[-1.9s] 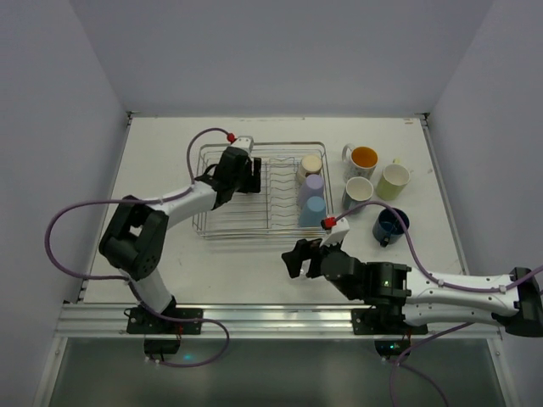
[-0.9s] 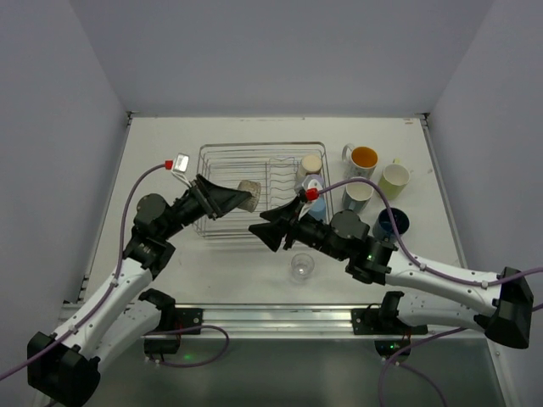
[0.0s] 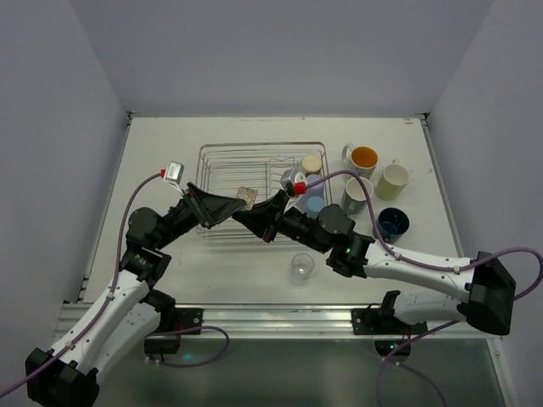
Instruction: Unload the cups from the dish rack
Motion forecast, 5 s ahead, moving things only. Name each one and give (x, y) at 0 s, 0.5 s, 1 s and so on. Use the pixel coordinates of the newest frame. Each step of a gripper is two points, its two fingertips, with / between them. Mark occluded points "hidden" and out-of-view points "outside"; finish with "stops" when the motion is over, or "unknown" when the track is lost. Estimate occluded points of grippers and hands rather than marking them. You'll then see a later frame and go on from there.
small speckled cup: (246, 200) (246, 228) hidden hidden (255, 272) stops
light blue tumbler: (312, 212) (312, 212) (312, 212) (312, 212) hidden (312, 212) (312, 212) (310, 194) (275, 200) (244, 209) (221, 165)
robot's left gripper: (244, 203)/(244, 201) (223, 188)/(239, 189) (167, 190)/(198, 190) (167, 199)/(198, 200) (168, 199)/(199, 201) (173, 199)/(204, 203) (175, 200)/(206, 203) (199, 201)/(224, 209) (242, 219)/(249, 226) (247, 218)/(247, 221) (231, 174)/(233, 174)
robot's right gripper: (235, 212)/(236, 211) (237, 240)/(238, 239) (253, 282)/(254, 280) (247, 284)/(258, 273) (258, 238)/(275, 227) (307, 198)/(330, 198) (304, 207)/(323, 205) (311, 187)/(331, 187) (281, 196)/(291, 192) (254, 210)/(259, 206) (267, 218)/(277, 213)

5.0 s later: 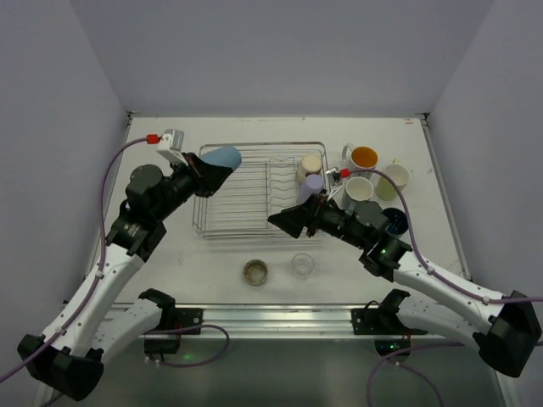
light blue tumbler: (219, 161) (160, 154) (153, 173) (157, 176) stops
lavender tumbler: (311, 192) (311, 192) (311, 192) (311, 192) (311, 192) (311, 192) (311, 192) (310, 189) (305, 175) (266, 196) (241, 199)
robot's left gripper: (229, 169)/(230, 169) (167, 150)/(169, 149) (161, 175)/(164, 175) (159, 182)/(168, 180) (149, 168)/(172, 160) (172, 160)/(196, 154) (205, 199)/(225, 206) (214, 204)/(231, 215) (228, 209)/(237, 215) (242, 211)/(245, 216) (245, 208)/(245, 209)
robot's right gripper: (270, 218)/(280, 213) (284, 233)/(304, 226) (287, 235)/(307, 228) (289, 235)/(311, 228) (296, 213)/(320, 209) (302, 193)/(328, 192) (299, 186)/(324, 185) (304, 180)/(321, 180) (310, 170)/(327, 170) (272, 193)/(280, 190) (259, 201)/(265, 200)

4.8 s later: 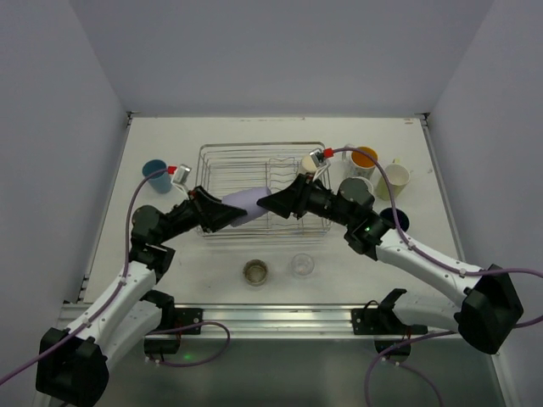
lavender tumbler: (246, 206) (231, 184) (167, 172) (170, 190) (171, 200) stops
cream cup with brown patch: (310, 169) (310, 169) (310, 169) (310, 169) (310, 169) hidden hidden (310, 169) (309, 167) (302, 150) (276, 186)
robot's left gripper: (245, 209)/(246, 211) (236, 188)/(237, 188) (175, 172)/(177, 172) (180, 194)/(181, 194) (181, 203)/(186, 202) (169, 190)/(194, 186) (202, 190)/(227, 195) (217, 204)/(238, 220) (221, 206)/(241, 222) (221, 206)/(241, 220) (235, 203)/(248, 212)
robot's right gripper: (259, 202)/(266, 199) (259, 210)/(271, 207) (280, 218)/(299, 214) (283, 224)/(303, 217) (283, 224)/(304, 218) (288, 204)/(310, 201) (302, 169)/(322, 171) (301, 163)/(323, 166) (302, 162)/(321, 165) (300, 144)/(321, 147) (277, 190)/(289, 188)

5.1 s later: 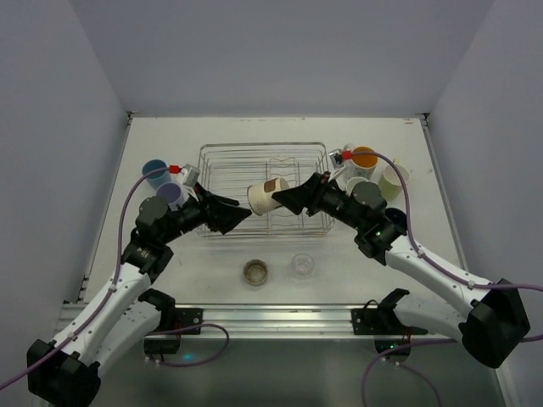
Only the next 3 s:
cream cup with brown patch: (268, 196) (244, 200) (227, 192) hidden (167, 235) stops
robot's left gripper: (240, 203)/(251, 211) (250, 204)/(252, 207) (218, 191)/(219, 191) (175, 218)/(177, 218) (179, 238)/(181, 237) (170, 234)/(193, 227) (168, 184)/(198, 184)
robot's right gripper: (274, 195)/(283, 192) (257, 202)/(261, 200) (269, 212)/(276, 208) (291, 220)/(308, 213) (298, 221)/(316, 212) (297, 221)/(316, 213) (315, 216)/(334, 209)

